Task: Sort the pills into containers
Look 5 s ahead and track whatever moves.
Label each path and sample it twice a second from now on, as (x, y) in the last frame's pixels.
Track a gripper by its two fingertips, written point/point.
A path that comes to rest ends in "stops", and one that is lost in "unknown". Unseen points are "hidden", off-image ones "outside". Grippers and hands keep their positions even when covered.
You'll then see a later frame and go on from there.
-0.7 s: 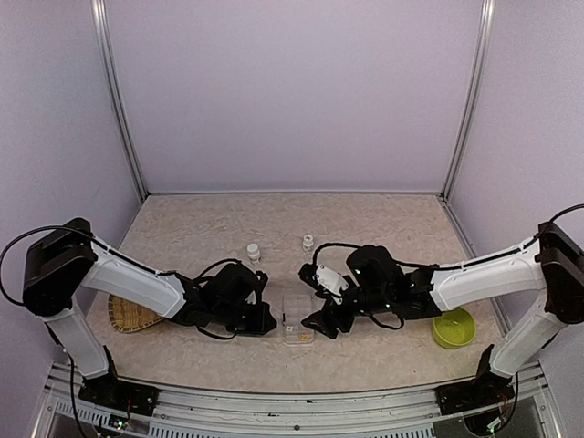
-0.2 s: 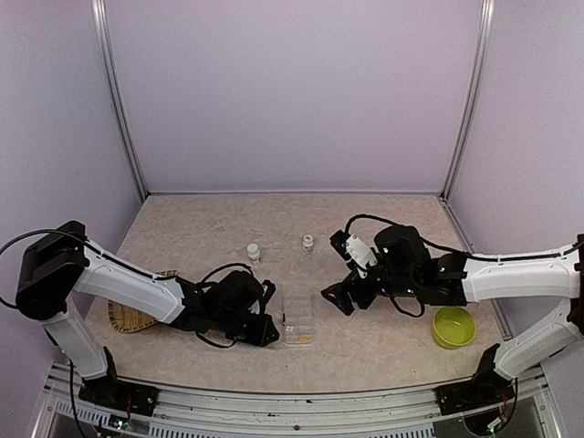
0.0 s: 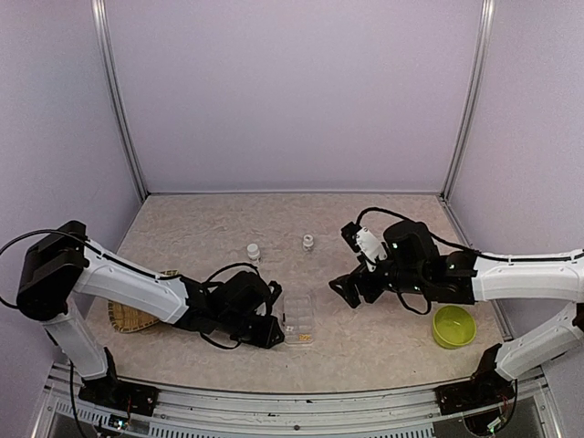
clear plastic pill organizer: (297, 319) (303, 318) (309, 317) (313, 316) (313, 315) (312, 309) (308, 297) (305, 285) (305, 280) stops
robot's left gripper: (277, 337)/(283, 339) (306, 336)/(318, 339) (300, 325)/(326, 332) (263, 304)/(296, 313) (261, 316)/(294, 329) (263, 309)/(295, 321) (259, 301)/(290, 311) (258, 287)/(288, 295) (258, 283)/(289, 291) (245, 267)/(281, 274) (214, 243)/(251, 245)
robot's right gripper: (331, 284)/(359, 260) (346, 275)/(377, 256) (344, 291)/(372, 271) (338, 326)/(361, 303) (331, 342)/(354, 317) (328, 328)/(353, 304) (326, 308)/(351, 287) (322, 297)/(347, 277) (320, 293)/(345, 273) (327, 280)/(354, 258) (357, 255)/(387, 238)

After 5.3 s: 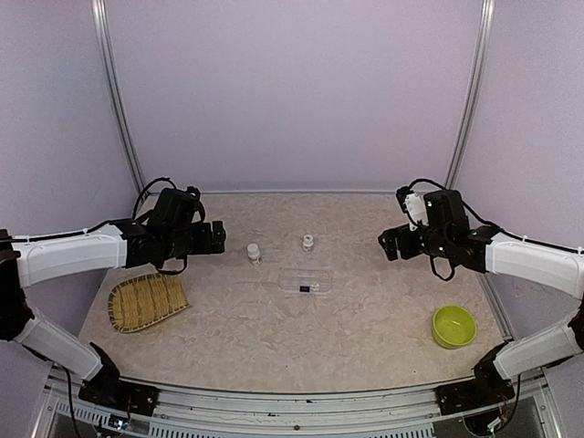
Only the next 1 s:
robot's left gripper: (189, 237)/(225, 235) (163, 232)/(197, 224) (139, 233)/(171, 219)
robot's right gripper: (380, 239)/(412, 229) (414, 219)/(447, 219) (421, 216)/(454, 219)

